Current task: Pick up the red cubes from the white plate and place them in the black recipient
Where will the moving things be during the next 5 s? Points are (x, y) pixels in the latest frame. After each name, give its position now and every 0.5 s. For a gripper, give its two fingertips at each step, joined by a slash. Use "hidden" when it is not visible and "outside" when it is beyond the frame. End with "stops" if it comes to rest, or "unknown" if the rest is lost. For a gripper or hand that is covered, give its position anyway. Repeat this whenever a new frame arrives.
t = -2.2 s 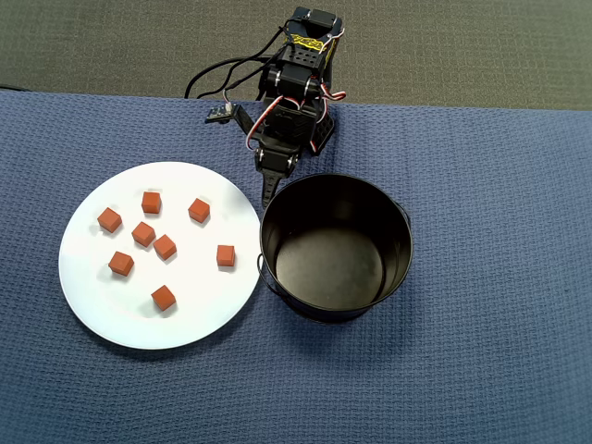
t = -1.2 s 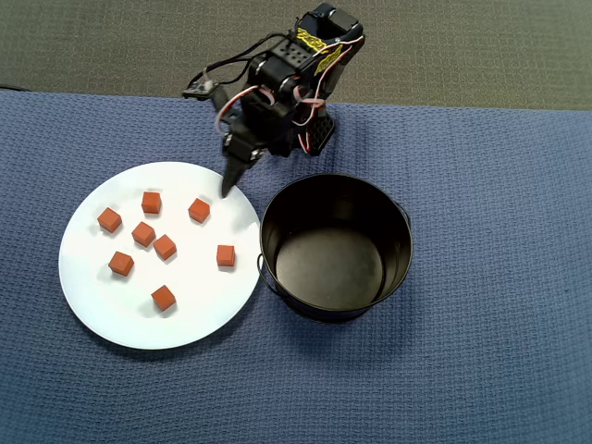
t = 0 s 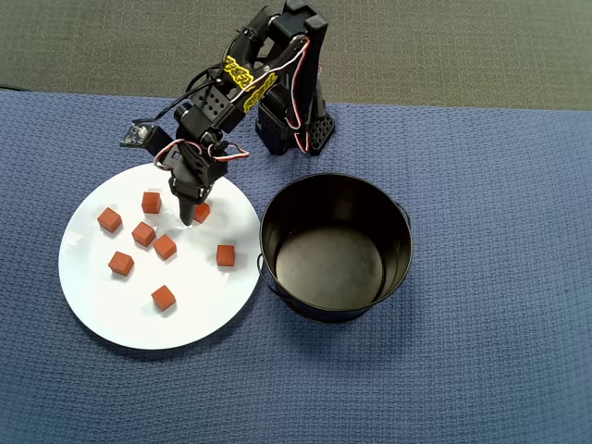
red cube: (200, 212) (224, 199) (249, 186) (306, 249) (328, 275) stops
red cube: (226, 255) (226, 255) (226, 255) (226, 255) (226, 255) (226, 255) hidden (234, 243) (256, 212) (316, 232) (366, 251)
gripper: (201, 204)/(194, 217) (195, 200)/(193, 203) (247, 186)/(246, 188) (292, 215)/(294, 242) (196, 215)/(192, 247) (208, 242)/(211, 275) (229, 243)/(233, 270) (223, 245)/(224, 248) (244, 204)/(245, 207) (328, 219)/(347, 252) (194, 199)/(195, 243)

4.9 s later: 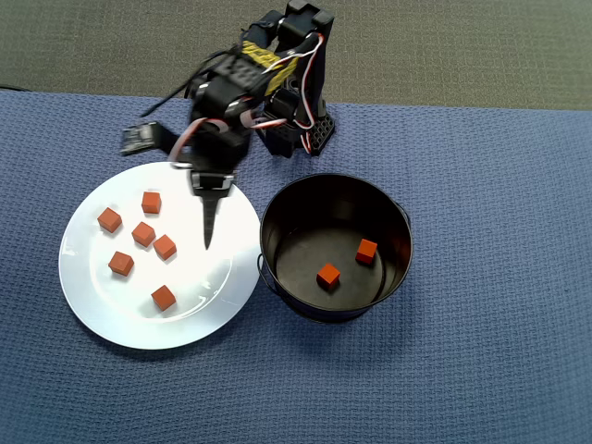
red cube: (151, 203) (151, 203) (151, 203) (151, 203) (151, 203) (151, 204) (151, 204) hidden hidden (321, 259) (321, 259)
gripper: (208, 201)/(210, 246) (180, 192)/(181, 224) (169, 198)/(160, 226) (164, 203)/(155, 228) (164, 202)/(160, 227) (158, 201)/(154, 226) (155, 202)/(154, 205) (157, 193)/(156, 196) (291, 206)/(292, 209) (216, 214)/(217, 254) (177, 211)/(193, 249)

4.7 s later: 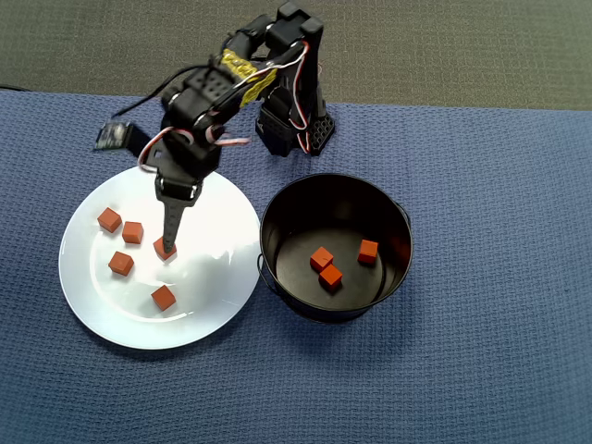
red cube: (330, 277) (330, 277) (330, 277) (330, 277) (330, 277) (330, 277) (330, 277) (330, 277) (330, 277) (351, 297) (355, 301)
red cube: (165, 247) (165, 247) (165, 247) (165, 247) (165, 247) (165, 247) (163, 244) (185, 232) (246, 212) (336, 229) (352, 231)
gripper: (182, 209)/(172, 248) (174, 209)/(201, 241) (170, 217)/(197, 245) (157, 226)/(179, 253) (156, 231)/(176, 257) (153, 239)/(170, 264) (152, 242)/(155, 247) (146, 226)/(148, 229) (237, 213)/(238, 216) (275, 224)/(297, 260) (141, 212)/(137, 237)

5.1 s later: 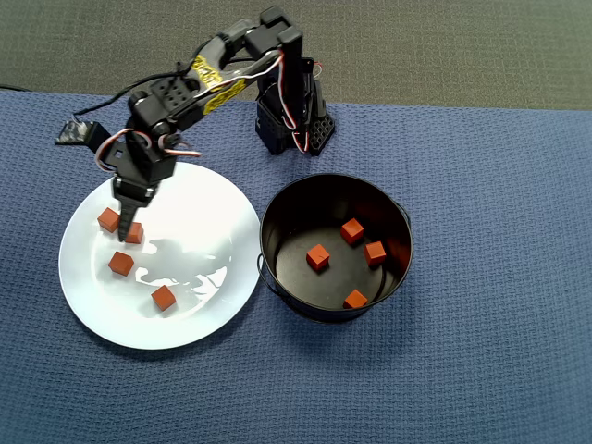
red cube: (317, 257) (317, 257) (317, 257) (317, 257) (317, 257) (317, 257) (317, 257) (317, 257) (317, 257) (320, 255) (327, 249)
red cube: (132, 232) (132, 232) (132, 232) hidden hidden (133, 233) (141, 232) (181, 225) (220, 218) (325, 275) (335, 301)
gripper: (136, 212)/(126, 234) (143, 218)/(129, 238) (140, 223)/(127, 243) (146, 229)/(134, 250) (145, 230)/(141, 253) (135, 228)/(131, 251) (137, 229)/(133, 251) (132, 222)/(131, 225) (217, 217)/(216, 220) (263, 220)/(277, 260) (137, 203)/(123, 224)

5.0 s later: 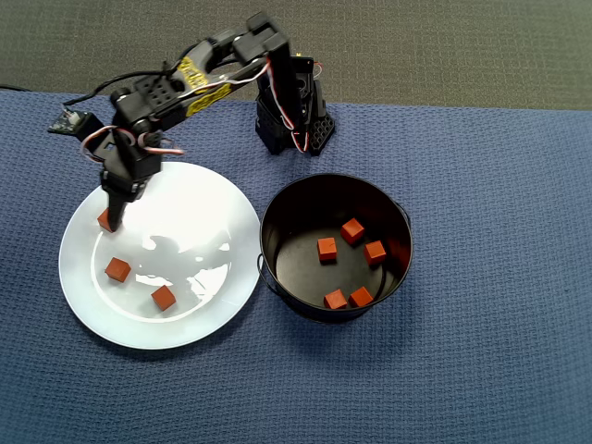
red cube: (327, 249) (327, 249) (327, 249) (327, 249) (327, 249) (327, 249) (325, 242) (321, 228) stops
red cube: (109, 219) (109, 219) (109, 219) (110, 219) (109, 208) (199, 215) (312, 247) (357, 281) stops
gripper: (137, 203)/(123, 224) (128, 206)/(109, 224) (126, 214)/(109, 233) (121, 214)/(105, 234) (120, 212)/(118, 215) (181, 197)/(179, 200) (306, 220)/(312, 248) (172, 218)/(158, 242) (156, 235)/(163, 268) (147, 253)/(170, 282) (155, 270)/(177, 295)

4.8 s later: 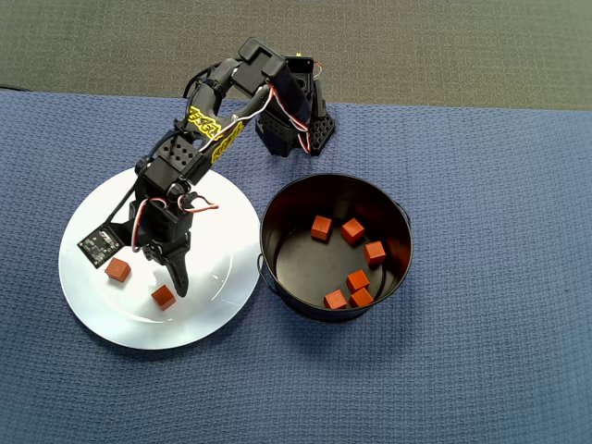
red cube: (164, 297) (164, 297) (164, 297) (158, 293) (144, 264) (213, 252) (303, 245) (339, 242) stops
gripper: (151, 265)/(175, 291) (162, 280)/(184, 303) (157, 291)/(173, 309) (158, 290)/(164, 297) (143, 267)/(145, 270) (222, 230)/(223, 233) (310, 232)/(334, 255) (137, 223)/(154, 249) (91, 238)/(111, 259) (91, 255)/(113, 275) (95, 262)/(117, 282)

